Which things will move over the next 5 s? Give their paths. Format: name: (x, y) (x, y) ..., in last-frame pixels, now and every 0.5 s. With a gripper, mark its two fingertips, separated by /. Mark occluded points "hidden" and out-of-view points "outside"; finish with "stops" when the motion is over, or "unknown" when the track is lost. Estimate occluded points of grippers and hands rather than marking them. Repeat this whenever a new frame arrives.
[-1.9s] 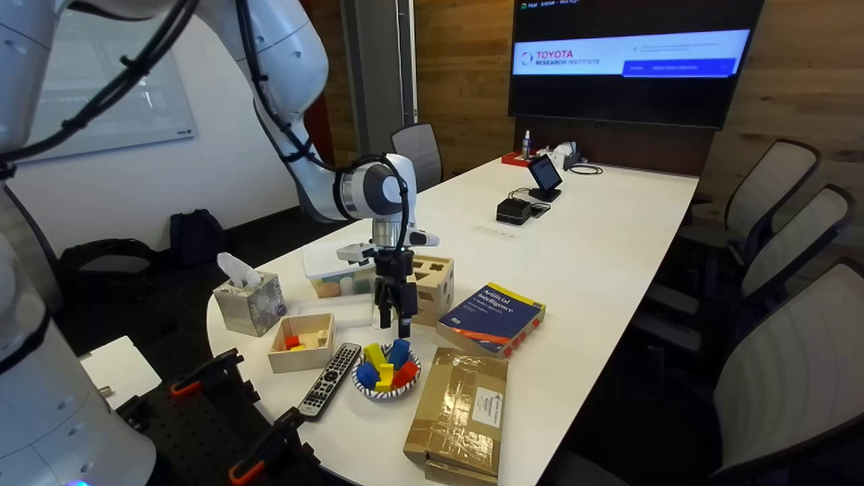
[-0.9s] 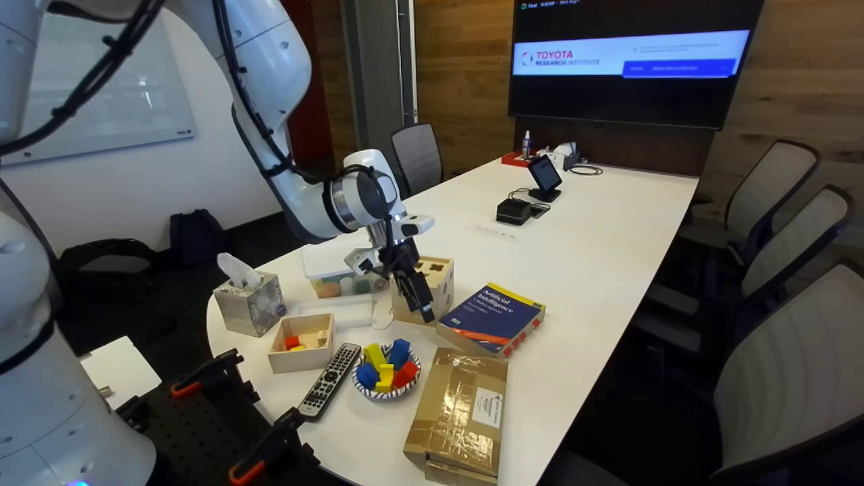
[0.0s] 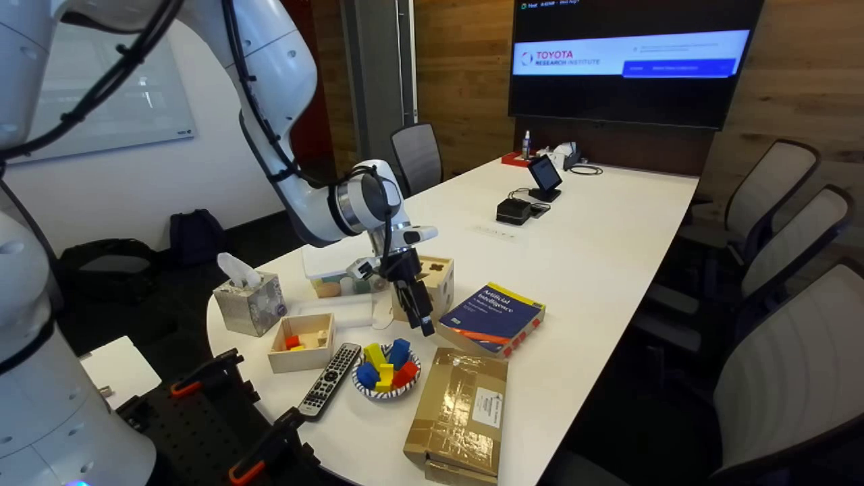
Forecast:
gripper: (430, 333)/(416, 326) (438, 337)/(425, 331) (451, 341)/(438, 333) (434, 332)/(421, 326) (417, 329)/(403, 325) (406, 335)/(394, 331) (406, 337)/(394, 332) (409, 342)/(397, 337) stops

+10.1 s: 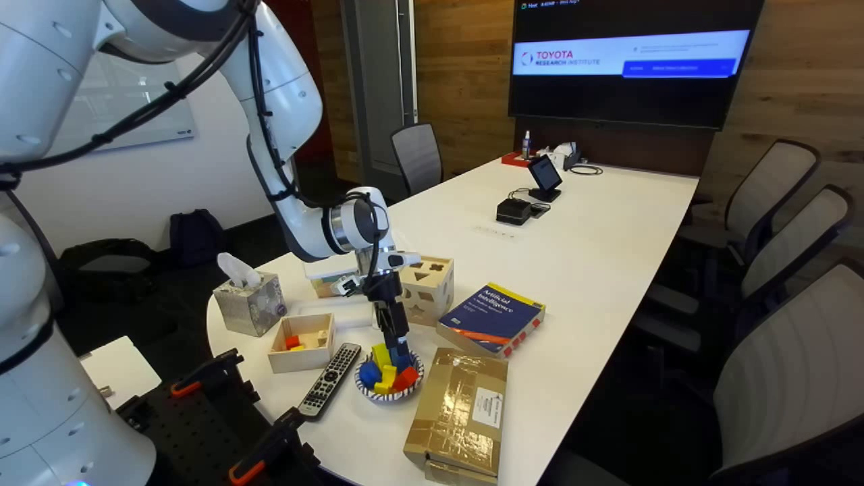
gripper: (404, 353)/(392, 347) (404, 353)/(392, 347) (404, 353)/(392, 347) (404, 353)/(392, 347) (404, 354)/(391, 348) (406, 353)/(394, 347) (416, 338)/(403, 332) (416, 340)/(403, 334) (418, 355)/(406, 350) stops

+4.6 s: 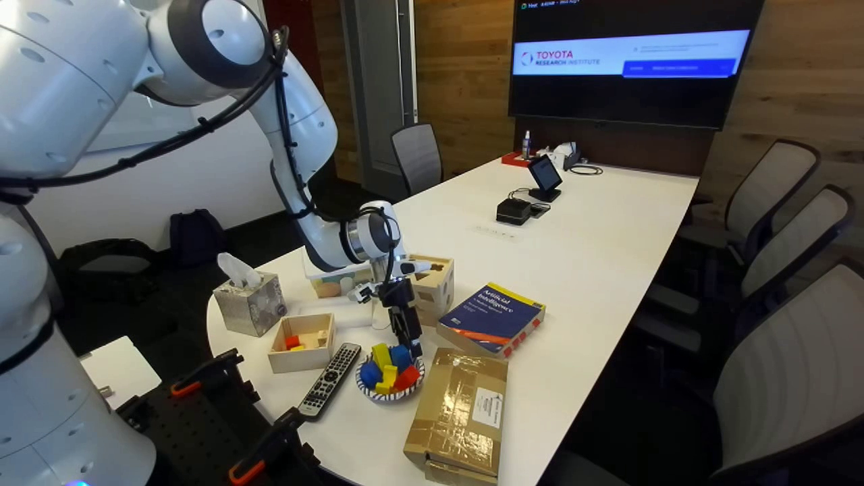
gripper: (418, 355)/(406, 350) (418, 355)/(406, 350) (418, 355)/(406, 349) (420, 345)/(408, 338) (420, 336)/(408, 330) (419, 343)/(407, 337) (421, 343)/(409, 337) (417, 341)/(405, 336) stops

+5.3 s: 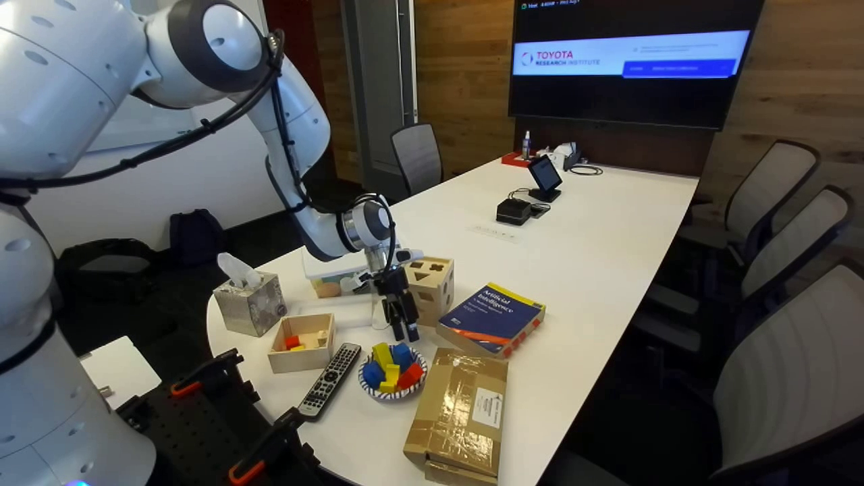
gripper: (415, 340)/(401, 339) (417, 340)/(403, 339) (426, 338)/(414, 332) (423, 342)/(410, 333) (417, 325)/(403, 316) (410, 329)/(397, 323) (414, 327)/(401, 322) (413, 335)/(400, 329) (410, 340)/(396, 333) stops

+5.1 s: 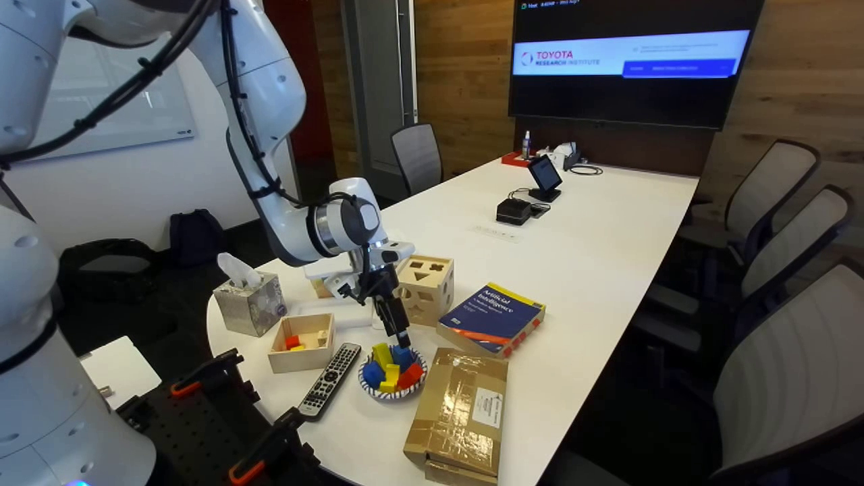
gripper: (406, 344)/(393, 333) (404, 345)/(391, 334) (402, 352)/(388, 341) (400, 361)/(387, 350) (402, 360)/(388, 349) (408, 358)/(394, 348) stops

